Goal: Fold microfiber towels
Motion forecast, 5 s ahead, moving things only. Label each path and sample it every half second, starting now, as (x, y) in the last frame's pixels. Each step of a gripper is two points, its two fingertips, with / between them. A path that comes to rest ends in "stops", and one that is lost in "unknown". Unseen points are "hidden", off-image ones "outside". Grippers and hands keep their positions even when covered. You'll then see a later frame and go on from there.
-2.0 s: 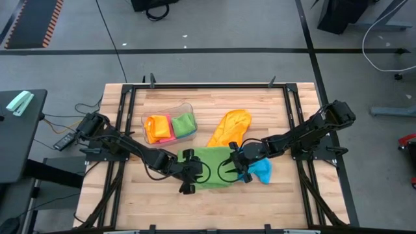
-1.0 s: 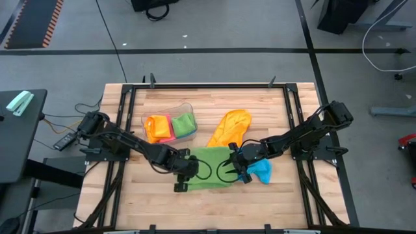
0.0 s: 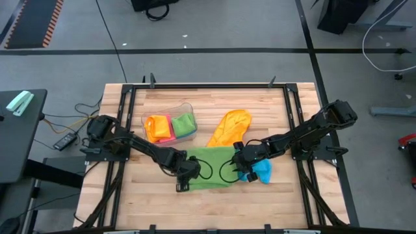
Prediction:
green microfiber towel: (208, 168) (208, 168) (203, 172) (196, 179) stops
robot's left gripper: (187, 175)/(187, 180) (193, 177)/(193, 182) (185, 175)/(186, 179) (177, 189)/(178, 192) (192, 175)/(192, 179) (193, 177)/(193, 180) (190, 186)/(190, 190) (188, 194)/(187, 200) (201, 188)/(201, 198) stops
robot's right gripper: (233, 171)/(230, 165) (233, 170)/(230, 164) (234, 171)/(231, 165) (234, 171)/(231, 165) (230, 184)/(227, 178) (230, 195)/(226, 188) stops

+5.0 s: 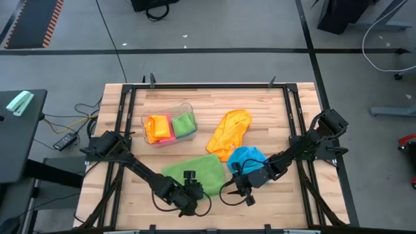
robot's left gripper: (201, 187)/(201, 196) (201, 187)/(201, 193) (201, 187)/(201, 188) (199, 176)/(199, 177) (194, 165)/(194, 166) (189, 170)/(190, 171) (187, 173)/(188, 174) stops
robot's right gripper: (227, 194)/(225, 187) (227, 194)/(225, 187) (227, 194)/(225, 187) (227, 194)/(225, 187) (223, 196)/(220, 189) (209, 194)/(207, 187) (213, 191)/(211, 184) (217, 189)/(216, 182) (223, 181)/(224, 174) (235, 185)/(236, 178) (238, 187)/(238, 180)

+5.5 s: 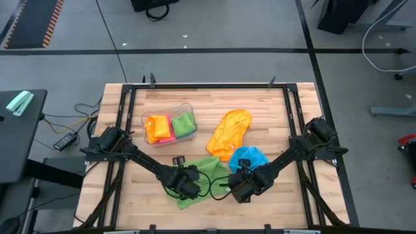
robot's left gripper: (187, 175)/(188, 176) (187, 175)/(188, 176) (187, 175)/(188, 176) (187, 175)/(188, 176) (188, 174)/(188, 176) (188, 174)/(188, 176) (188, 174)/(188, 176) (188, 175)/(188, 177) (188, 175)/(188, 177) (191, 180)/(191, 185) (191, 202)/(190, 207)
robot's right gripper: (236, 183)/(236, 176) (233, 183)/(233, 176) (226, 186)/(225, 179) (215, 186)/(213, 179) (205, 189)/(203, 183) (204, 186)/(203, 182) (204, 186)/(203, 179) (206, 183)/(204, 178) (207, 182)/(207, 180) (213, 177)/(212, 175) (218, 169)/(218, 167)

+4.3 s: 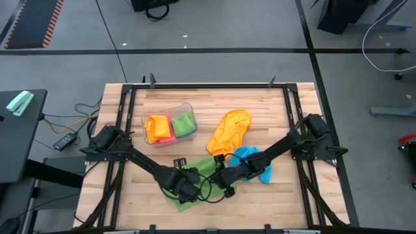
robot's left gripper: (189, 176)/(190, 180) (192, 193)/(191, 199) (187, 202)/(187, 206) (183, 208)/(183, 213) (180, 211)/(179, 215) (178, 211)/(178, 215) (179, 211)/(179, 214) (181, 210)/(180, 217) (181, 210)/(180, 217) (181, 208)/(181, 215) (185, 202)/(184, 209)
robot's right gripper: (210, 179)/(210, 177) (216, 171)/(216, 169) (219, 169)/(218, 167) (221, 171)/(221, 169) (223, 174)/(222, 172) (225, 177)/(225, 175) (226, 180)/(225, 178) (227, 184)/(227, 182) (229, 189)/(228, 186) (230, 192)/(228, 184) (229, 191)/(227, 182)

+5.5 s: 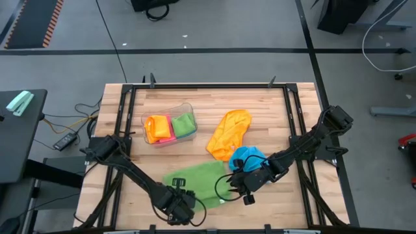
robot's left gripper: (182, 199)/(182, 205) (178, 204)/(178, 204) (179, 208)/(179, 209) (178, 215)/(178, 217) (176, 218)/(176, 219) (174, 220)/(174, 221) (171, 221)/(171, 226) (170, 223)/(170, 228) (172, 224)/(171, 230) (179, 216)/(178, 225) (184, 197)/(183, 204)
robot's right gripper: (229, 191)/(227, 182) (228, 190)/(226, 182) (228, 190)/(226, 182) (228, 190)/(226, 182) (228, 190)/(226, 182) (228, 190)/(226, 182) (229, 189)/(227, 181) (228, 191)/(226, 183) (223, 193)/(220, 183) (222, 200)/(218, 189) (220, 207)/(215, 197)

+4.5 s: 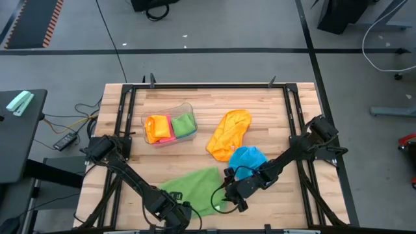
green microfiber towel: (192, 193) (193, 193) (196, 193) (203, 190) (203, 190) (203, 190) (202, 190) (200, 190) (197, 189) (195, 187) (192, 187)
robot's left gripper: (179, 216)/(178, 225) (184, 197)/(183, 204) (182, 199)/(182, 205) (183, 200)/(182, 206) (189, 217)/(187, 225) (185, 193)/(185, 200) (179, 200)/(179, 206) (189, 203)/(188, 209) (205, 168)/(204, 172) (191, 160)/(192, 164) (183, 168)/(184, 170)
robot's right gripper: (222, 200)/(218, 189) (220, 207)/(215, 197) (229, 192)/(225, 182) (234, 168)/(231, 159) (235, 175)/(232, 165) (228, 190)/(225, 180) (227, 190)/(224, 180) (229, 183)/(225, 173) stops

